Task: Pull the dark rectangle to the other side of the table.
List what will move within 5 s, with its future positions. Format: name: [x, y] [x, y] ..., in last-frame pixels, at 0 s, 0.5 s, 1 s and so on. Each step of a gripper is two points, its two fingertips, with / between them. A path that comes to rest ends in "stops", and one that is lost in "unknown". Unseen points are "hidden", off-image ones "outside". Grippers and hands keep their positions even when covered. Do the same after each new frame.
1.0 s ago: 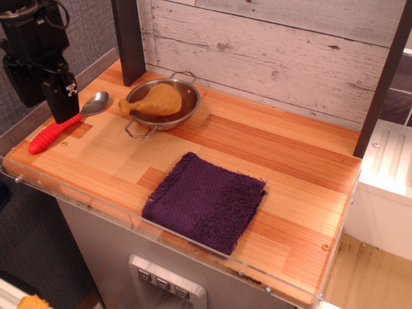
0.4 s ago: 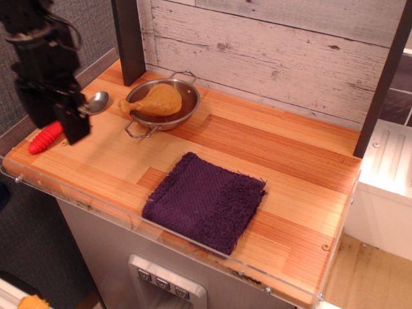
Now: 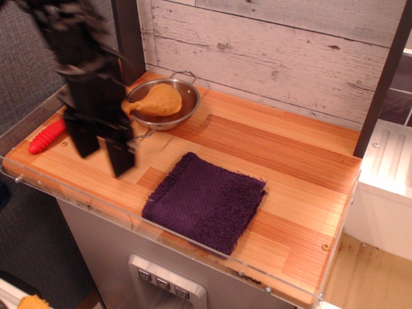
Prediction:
dark purple cloth: [205, 202] [205, 202] [205, 202] [205, 202] [205, 202] [205, 202] [207, 200] [226, 177] [256, 139] [271, 127] [272, 127]
black robot gripper: [89, 154]/[124, 173] [149, 175]/[188, 198] [172, 180]/[212, 204] [183, 191]/[224, 217] [183, 196]/[223, 221] [183, 201]/[222, 225] [185, 198]/[222, 223] [204, 175]/[241, 197] [236, 139]/[272, 156] [252, 122]/[288, 139] [256, 116]/[292, 133]

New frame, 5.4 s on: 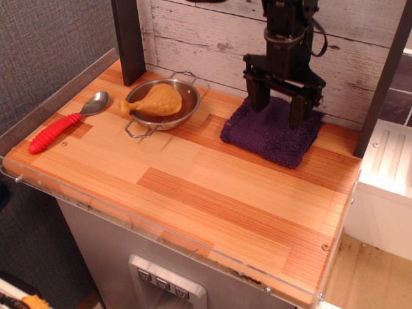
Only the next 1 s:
black robot gripper: [259, 111]/[295, 127] [233, 103]/[270, 118] [165, 126]/[202, 145]

